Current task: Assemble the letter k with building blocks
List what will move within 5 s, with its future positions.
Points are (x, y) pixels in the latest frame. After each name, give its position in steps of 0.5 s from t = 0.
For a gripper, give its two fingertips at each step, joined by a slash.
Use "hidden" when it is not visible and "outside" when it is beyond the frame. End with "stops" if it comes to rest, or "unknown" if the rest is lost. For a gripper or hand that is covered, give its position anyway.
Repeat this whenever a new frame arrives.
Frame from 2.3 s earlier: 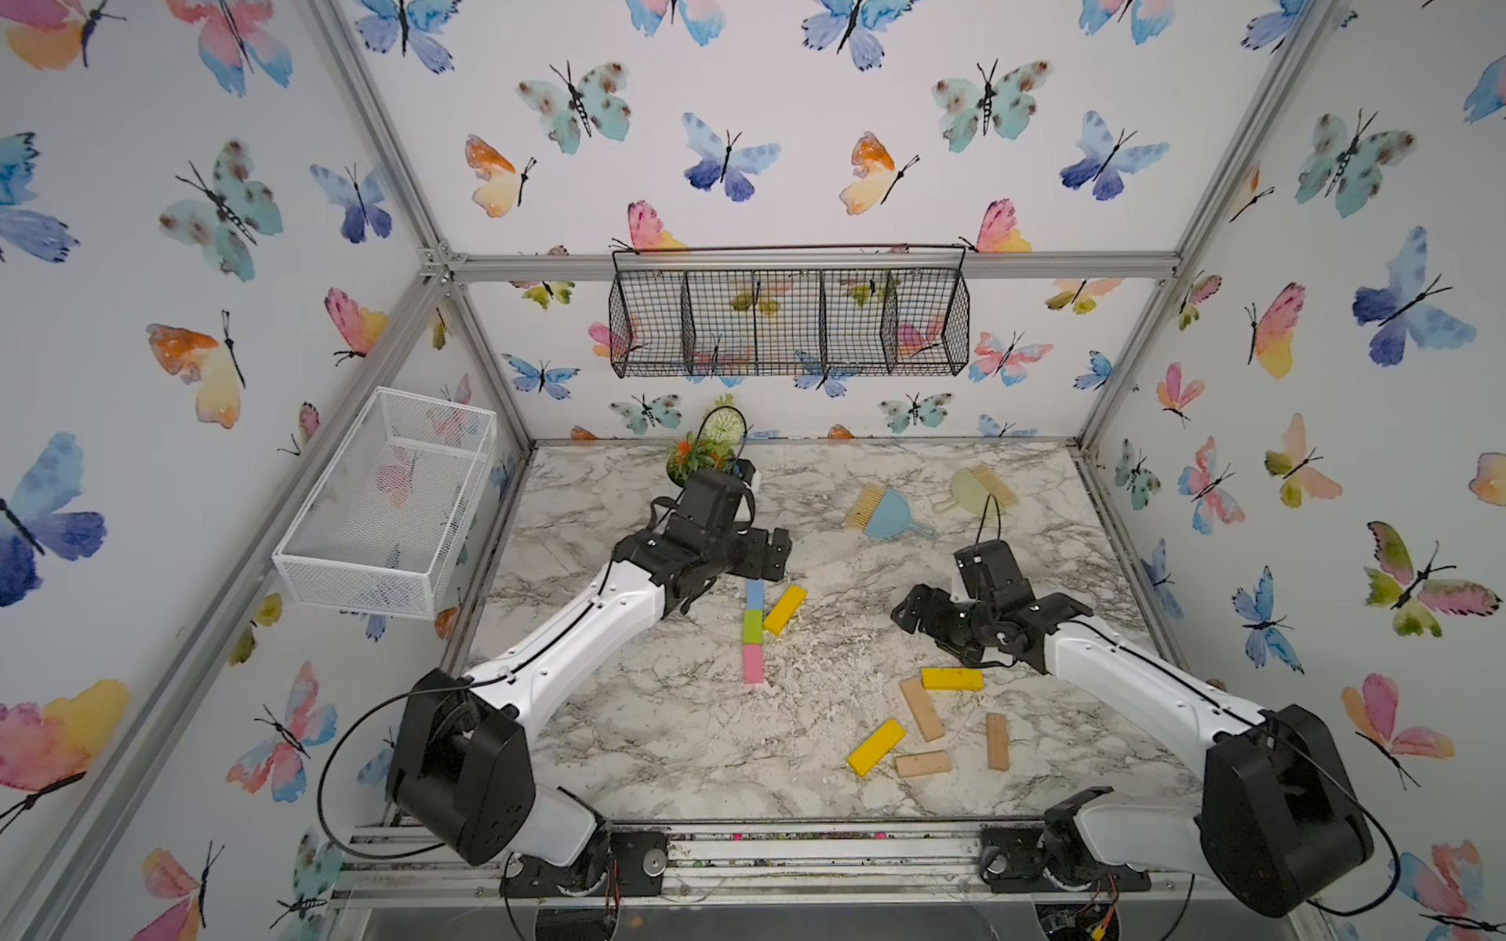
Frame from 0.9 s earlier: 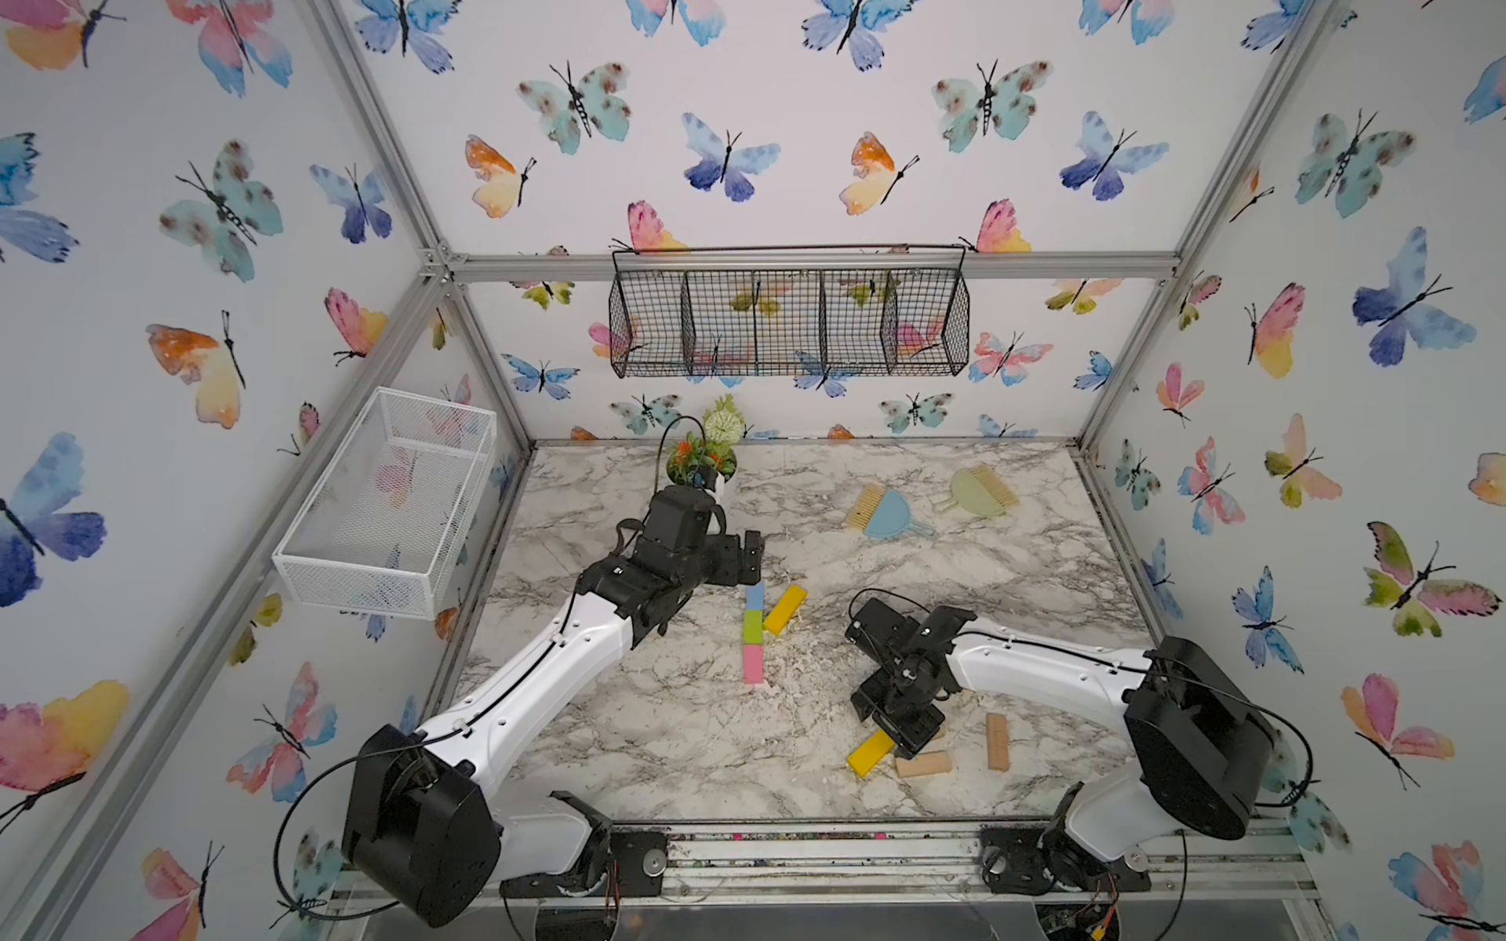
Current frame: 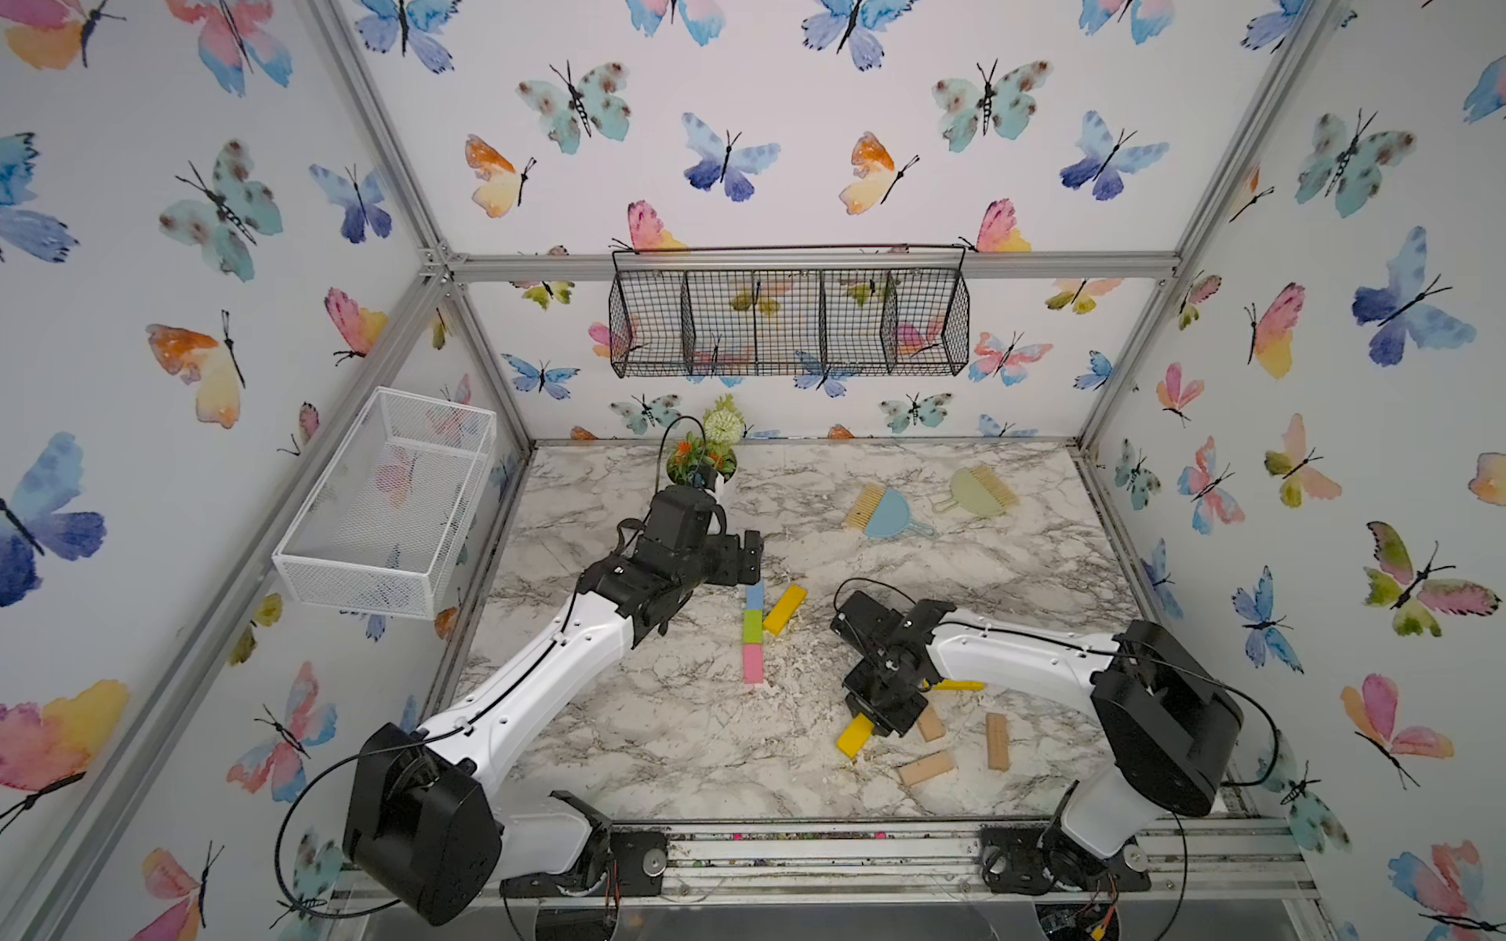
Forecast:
yellow block: (859, 732) (831, 668) (833, 681) (833, 684) (833, 685) (832, 684) (833, 681) (821, 659) (798, 654) stops
robot's left gripper: (698, 539)/(760, 544) (685, 537)/(747, 538) (645, 534)/(710, 524) (646, 535)/(710, 525) (646, 534)/(710, 525) (644, 536)/(707, 525) (642, 537)/(704, 525) (640, 537)/(702, 524) (616, 540)/(676, 518) stops
robot's right gripper: (856, 717)/(871, 730) (816, 655)/(833, 655) (818, 675)/(832, 666) (820, 685)/(832, 675) (809, 688)/(838, 668) (822, 699)/(848, 684) (827, 693)/(842, 685) (818, 677)/(832, 667) (800, 672)/(811, 660) (790, 677)/(801, 665) (786, 674)/(797, 662)

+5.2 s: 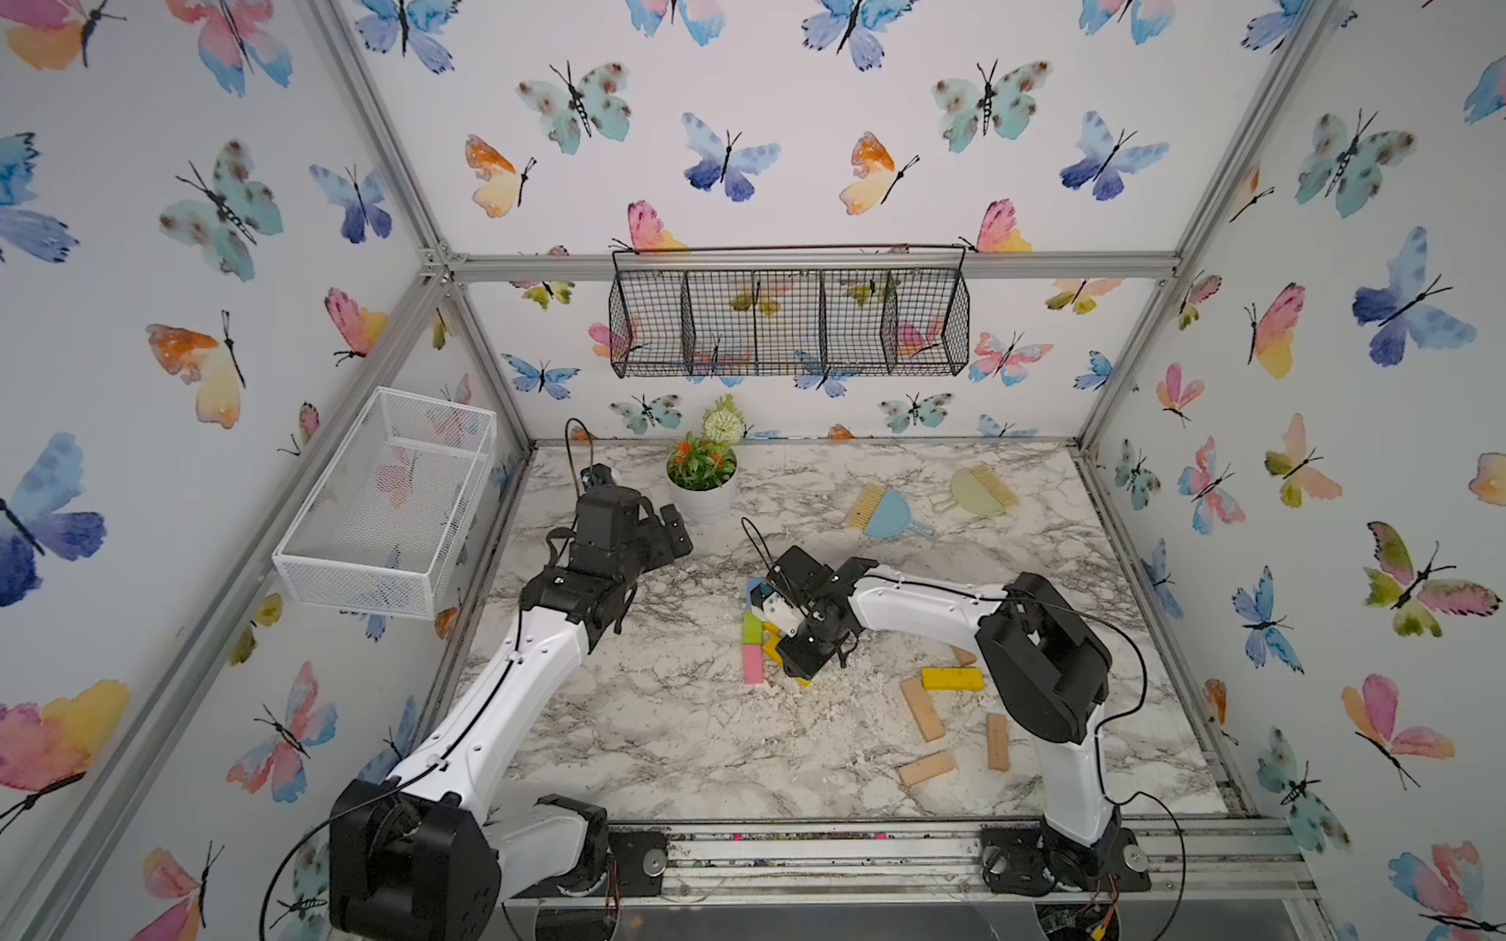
robot's right gripper: (787, 674)/(797, 663) (787, 672)/(798, 661) (787, 669)/(798, 658) (782, 672)/(802, 653) (773, 636)/(805, 610) (799, 582)/(853, 563) (894, 631)/(951, 629) (936, 631)/(980, 635) (935, 639)/(973, 644) stops

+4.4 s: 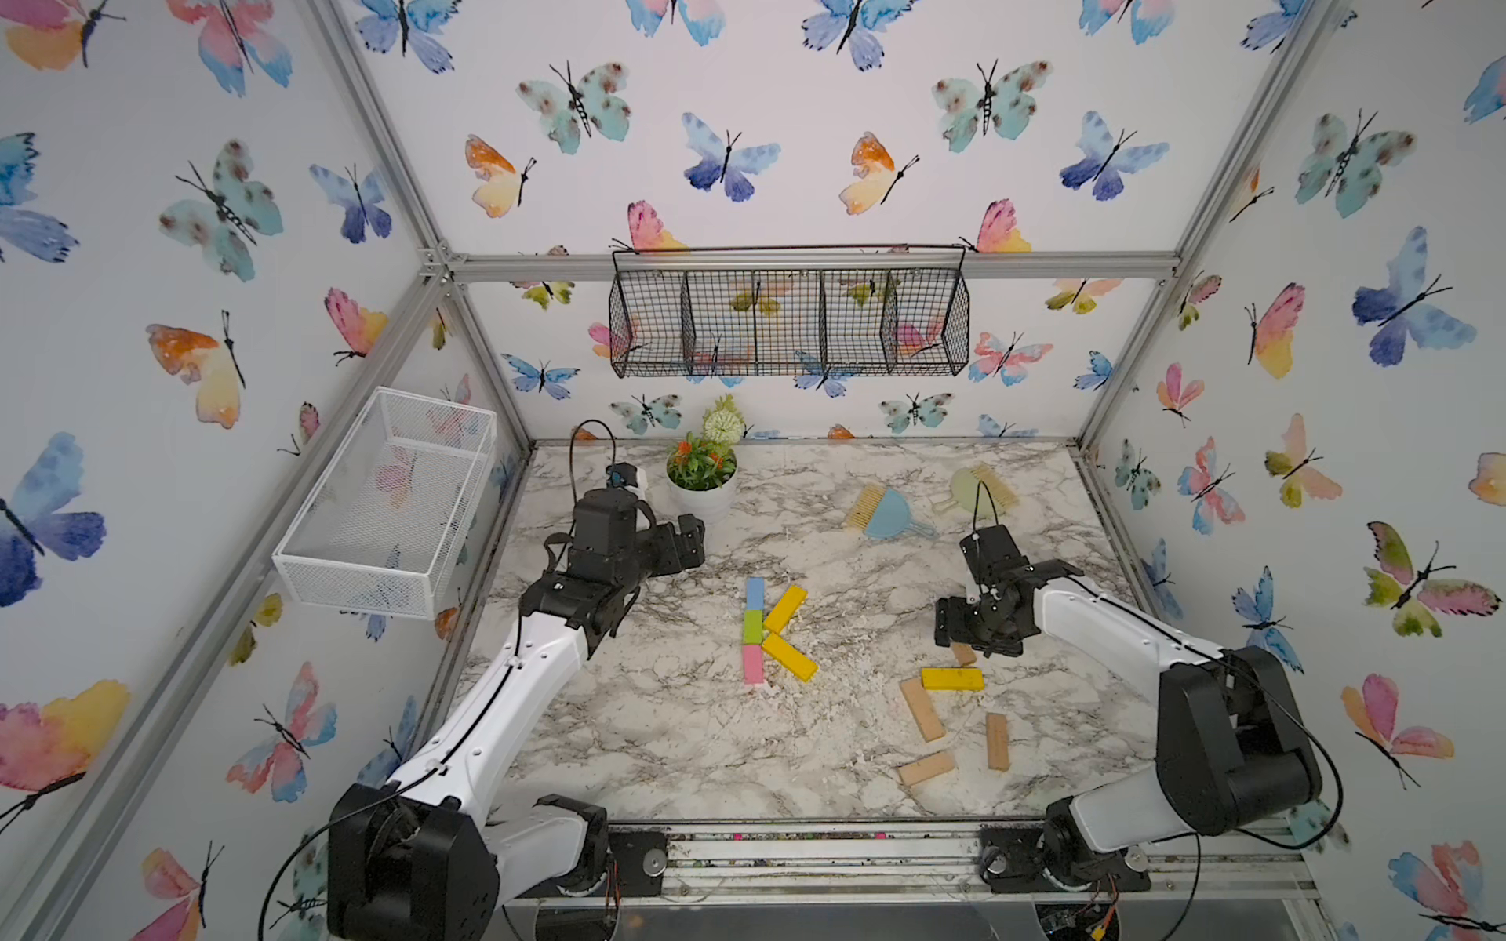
plain wooden block: (958, 645) (958, 645) hidden hidden (958, 645) (957, 645) (950, 627) (917, 586) (868, 584) (842, 593) (840, 597)
robot's right gripper: (937, 636)/(983, 643) (939, 639)/(977, 645) (916, 662)/(951, 665) (916, 687)/(956, 688) (934, 647)/(971, 652) (940, 646)/(966, 648) (945, 639)/(958, 640) (909, 580)/(922, 581) (853, 585)/(865, 586) (829, 592)/(842, 592) (828, 598)/(841, 598)

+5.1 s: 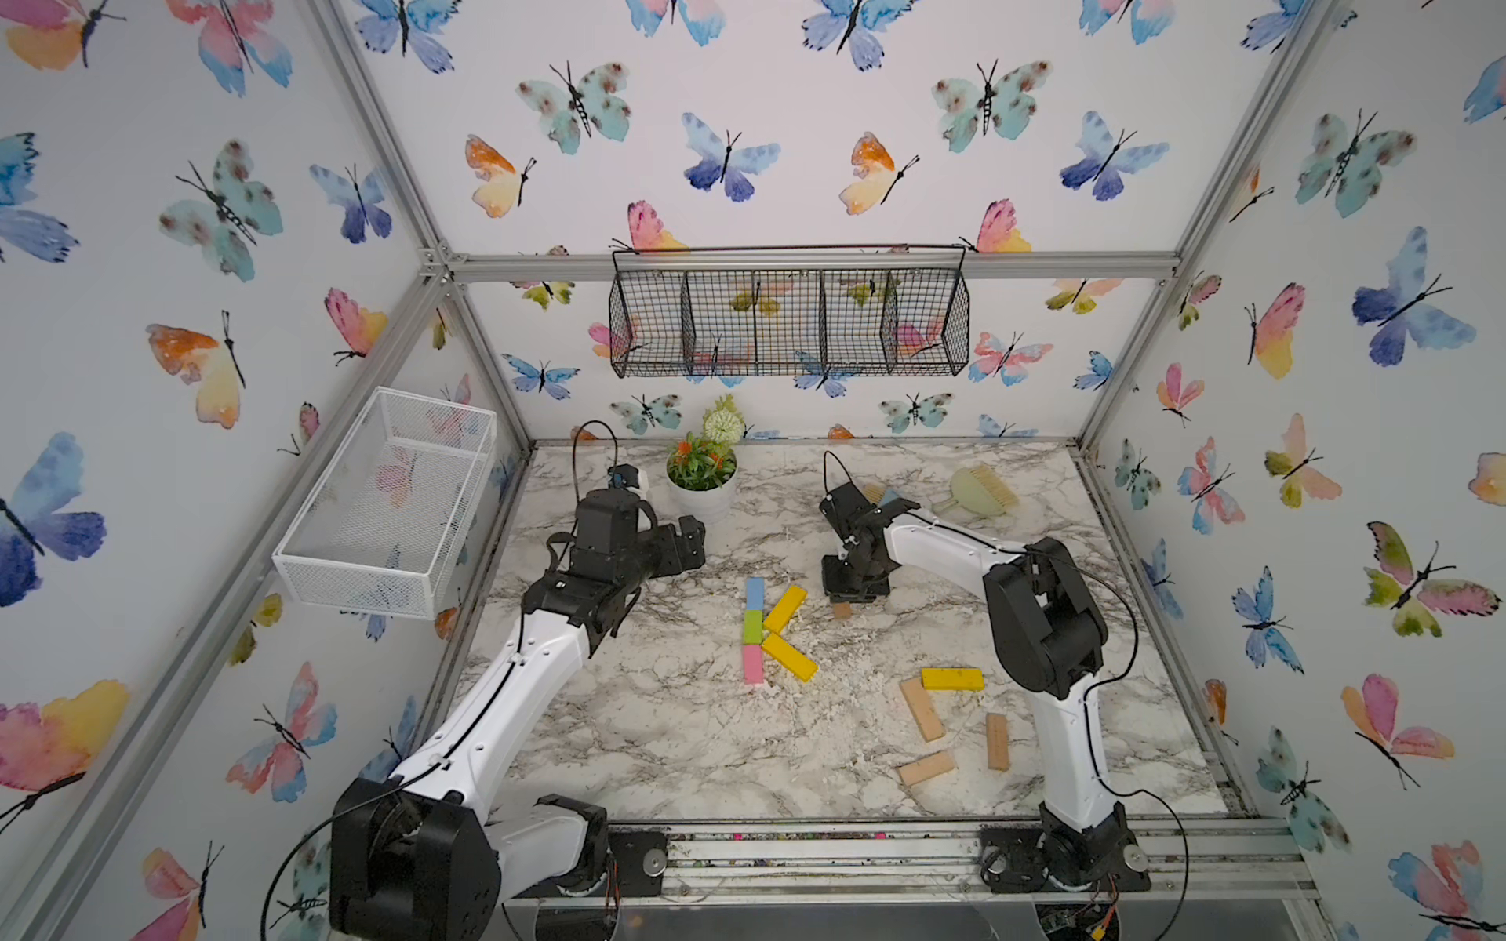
robot's left gripper: (642, 538)/(701, 528) (642, 538)/(701, 528) (642, 538)/(701, 528) (642, 538)/(701, 528) (642, 538)/(701, 528) (642, 538)/(701, 528) (649, 538)/(708, 530) (814, 618)/(869, 660) (903, 687)/(936, 739) (928, 744)/(945, 786) (924, 762)/(934, 789)
robot's right gripper: (830, 600)/(842, 600) (827, 601)/(846, 602) (823, 600)/(848, 601) (826, 600)/(845, 602) (830, 602)/(845, 604) (824, 600)/(850, 604) (826, 578)/(859, 584) (950, 554)/(986, 574) (1003, 568)/(1037, 593) (998, 580)/(1032, 604) (996, 580)/(1030, 604)

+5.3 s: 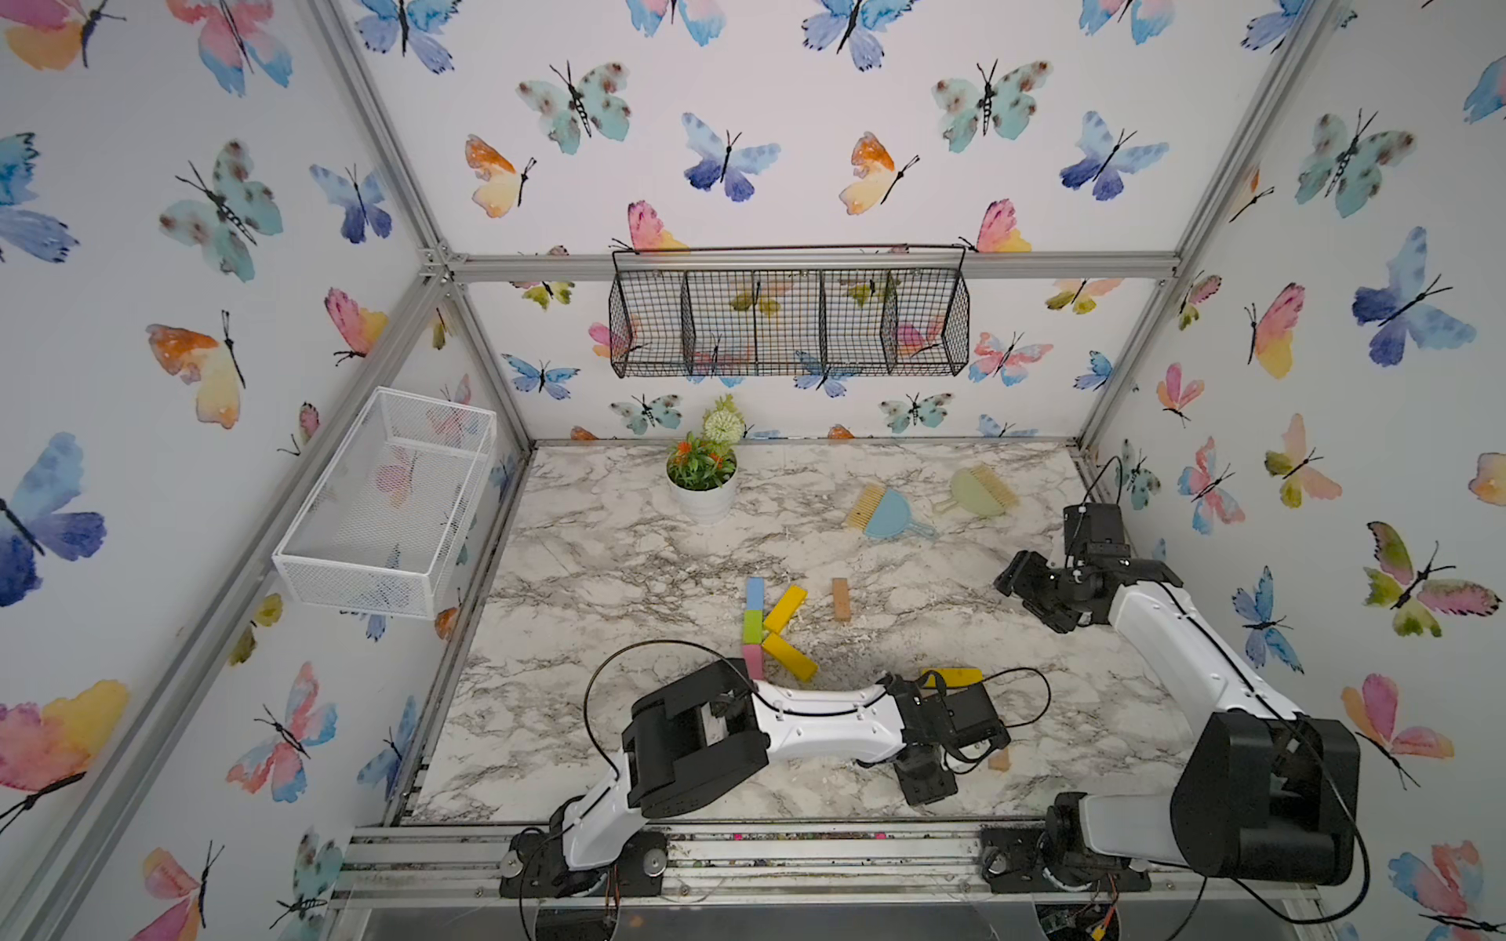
robot's left gripper: (924, 769)/(931, 788) (922, 767)/(929, 789) (921, 764)/(927, 781) (871, 611)/(885, 620) (836, 635)/(851, 637) stops

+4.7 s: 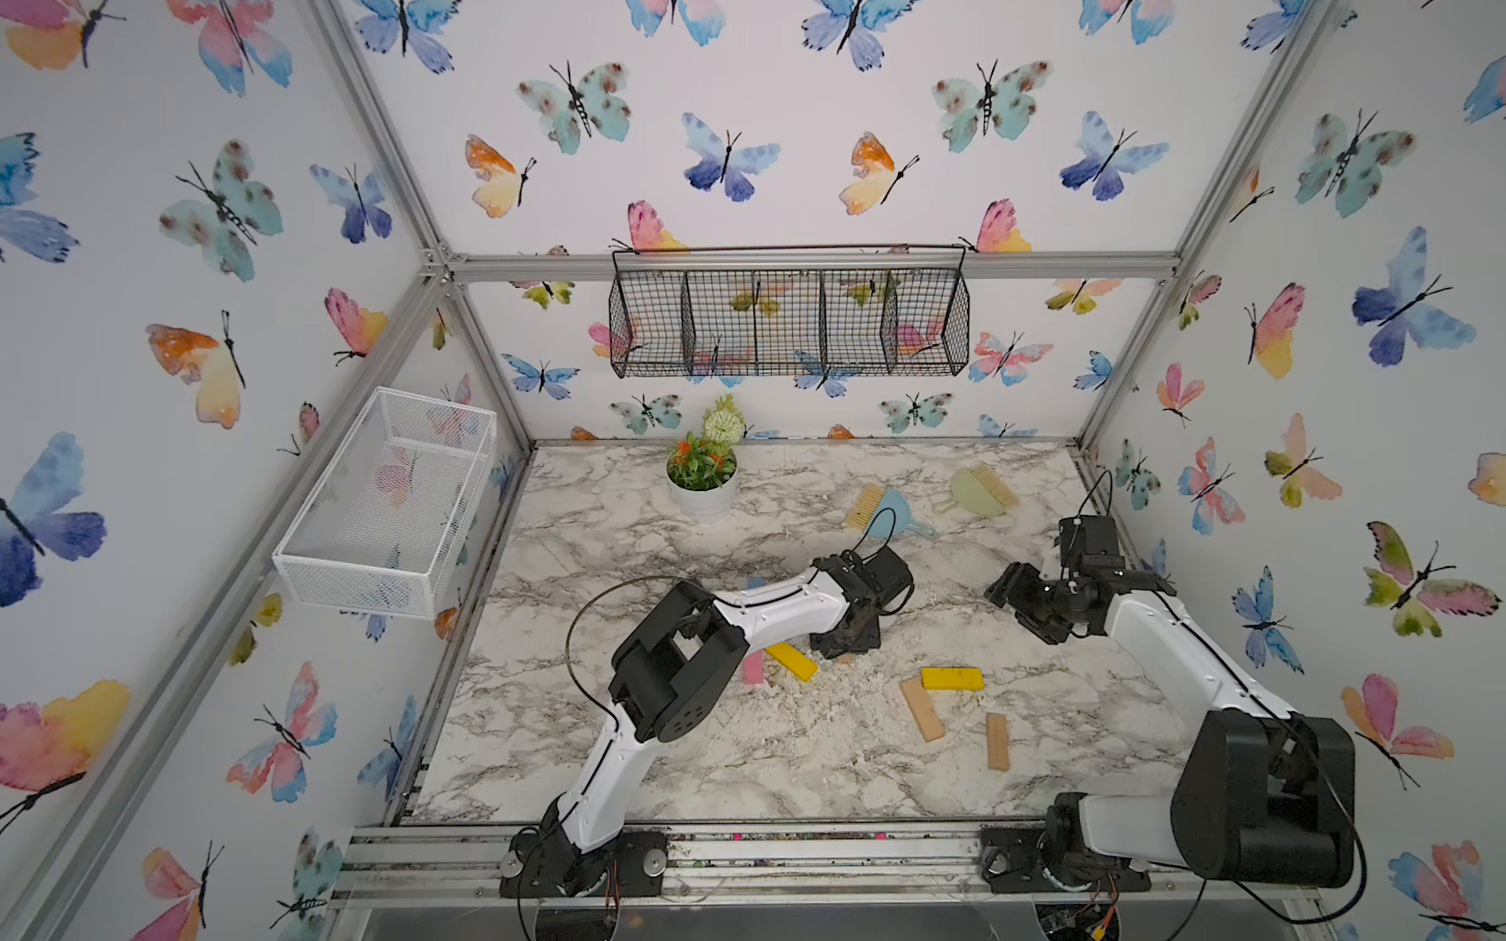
robot's left gripper: (835, 641)/(849, 640) (837, 640)/(851, 639) (836, 640)/(851, 639) (836, 640)/(851, 639) (836, 639)/(850, 639) (827, 639)/(857, 637) (839, 610)/(876, 611) (808, 554)/(848, 553) (753, 544)/(791, 540) (731, 545)/(769, 540) (727, 546)/(763, 539)
robot's right gripper: (986, 593)/(1017, 618) (986, 593)/(1017, 617) (986, 594)/(1017, 618) (985, 595)/(1017, 619) (985, 594)/(1016, 619) (985, 594)/(1016, 618) (990, 615)/(1021, 637) (969, 691)/(1002, 712) (967, 708)/(1002, 725) (980, 703)/(1014, 728) (976, 717)/(1008, 744)

